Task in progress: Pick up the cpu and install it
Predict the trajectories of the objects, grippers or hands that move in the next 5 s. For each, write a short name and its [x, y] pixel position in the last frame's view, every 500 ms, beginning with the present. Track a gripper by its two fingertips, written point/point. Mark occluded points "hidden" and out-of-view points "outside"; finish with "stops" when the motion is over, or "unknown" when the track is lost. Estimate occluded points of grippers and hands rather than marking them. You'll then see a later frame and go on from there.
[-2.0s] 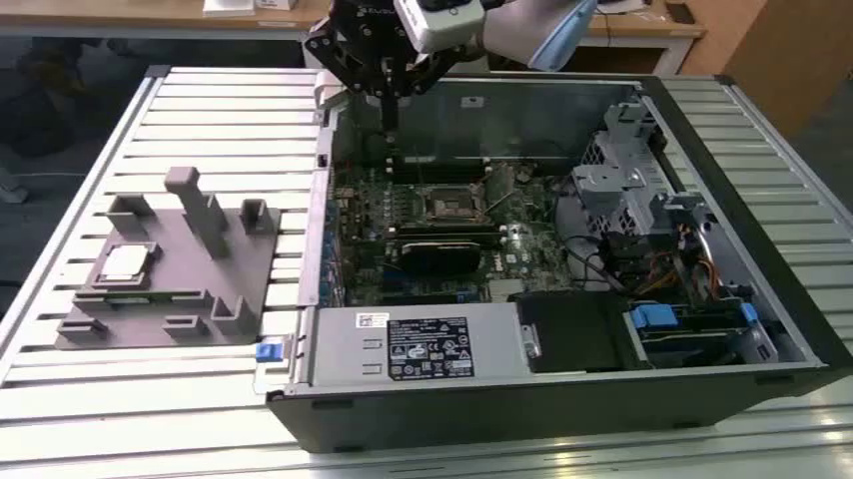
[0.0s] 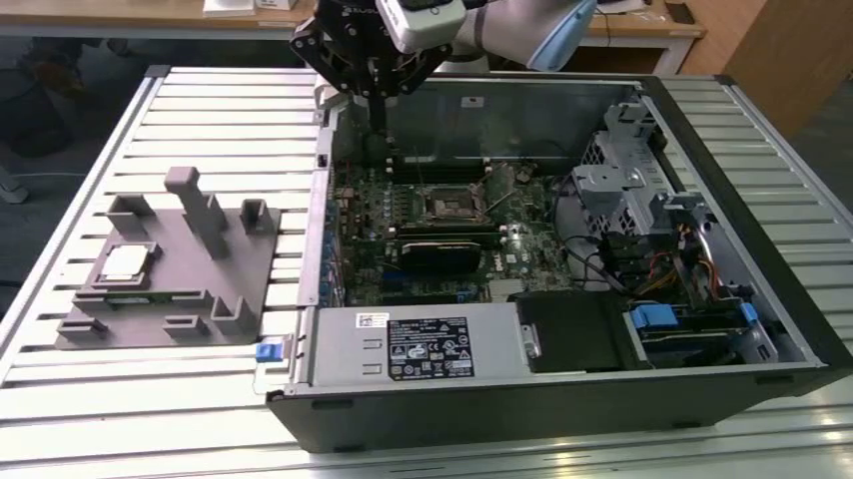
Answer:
gripper: [381, 141]/[381, 141] [377, 141]/[376, 141] [373, 142]/[373, 142] [370, 142]/[370, 142] [367, 142]/[366, 142] [363, 142]/[363, 142] [360, 142]/[359, 142] [357, 142]/[357, 142] [354, 142]/[353, 142] stops

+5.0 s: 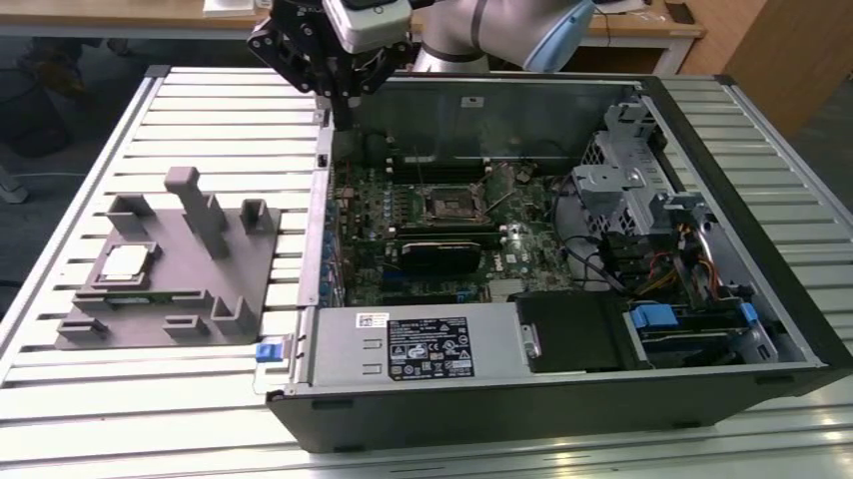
gripper: [348, 142]/[348, 142] [345, 142]/[345, 142] [343, 142]/[342, 142] [340, 143]/[339, 143] [337, 143]/[336, 143] [334, 143]/[334, 143] [331, 143]/[331, 143] [328, 143]/[328, 143] [325, 143]/[325, 143] stops

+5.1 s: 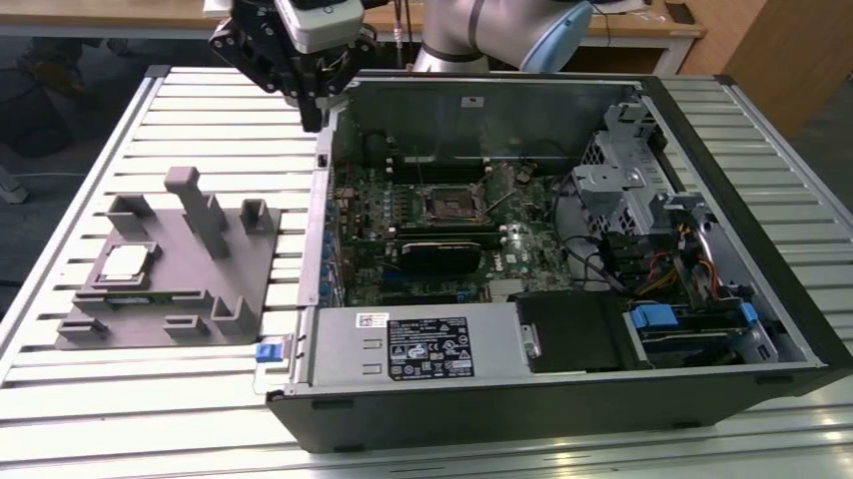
gripper: [319, 143]/[319, 143] [316, 143]/[316, 143] [313, 143]/[313, 143] [311, 143]/[310, 143] [307, 143]/[307, 143] [304, 144]/[304, 144] [301, 144]/[300, 144] [298, 144]/[298, 144] [295, 144]/[294, 144] stops

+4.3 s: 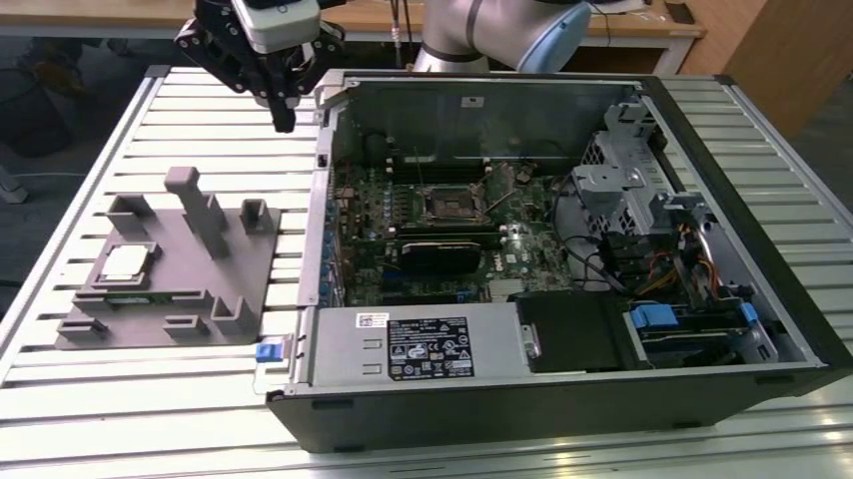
gripper: [293, 144]/[293, 144] [290, 144]/[289, 144] [287, 144]/[286, 144] [284, 144]/[283, 144] [281, 144]/[280, 144] [278, 144]/[277, 144] [274, 144]/[274, 144] [271, 145]/[271, 145] [269, 145]/[268, 145] stops

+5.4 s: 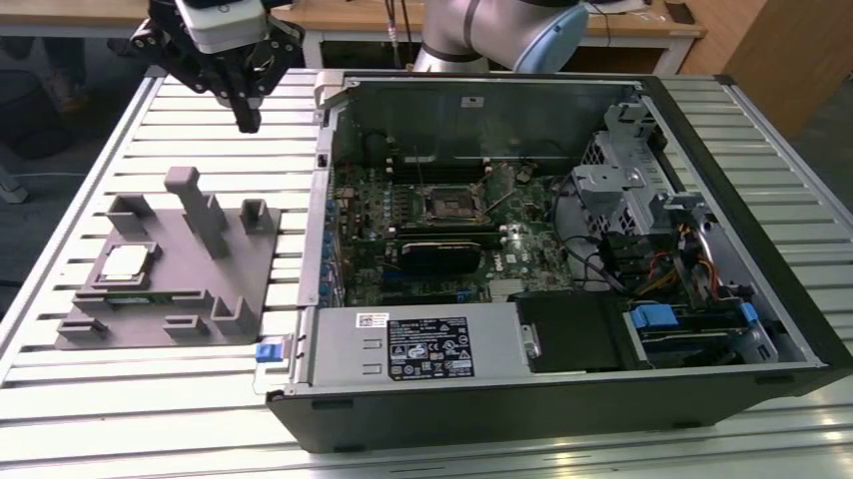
gripper: [260, 145]/[259, 145] [257, 145]/[256, 145] [254, 145]/[253, 145] [251, 145]/[250, 145] [247, 145]/[247, 145] [244, 145]/[244, 145] [241, 145]/[240, 145] [238, 145]/[237, 145] [234, 146]/[234, 146] [229, 146]/[229, 146] [224, 146]/[223, 146]

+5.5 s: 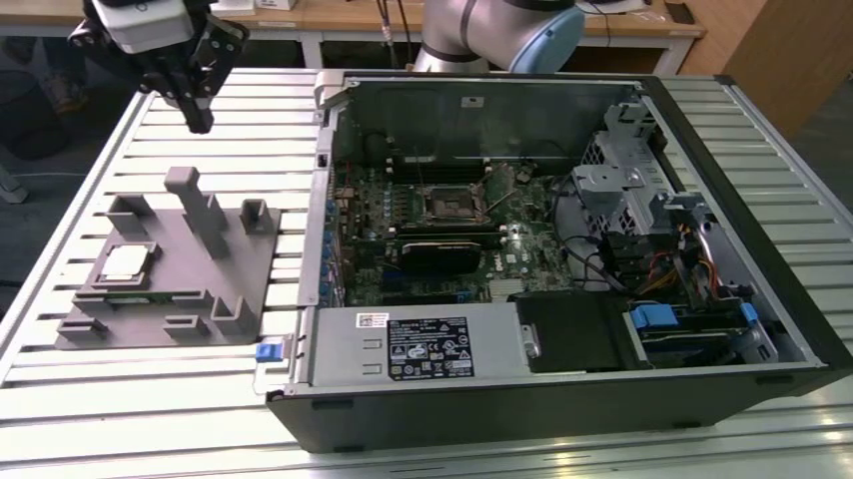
gripper: [214, 146]/[214, 146] [204, 146]/[204, 146] [195, 147]/[194, 147] [185, 147]/[184, 147] [168, 148]/[168, 148] [151, 149]/[151, 148] [135, 149]/[135, 149] [120, 150]/[120, 150] [107, 151]/[106, 151] [95, 151]/[95, 151] [84, 152]/[83, 152]

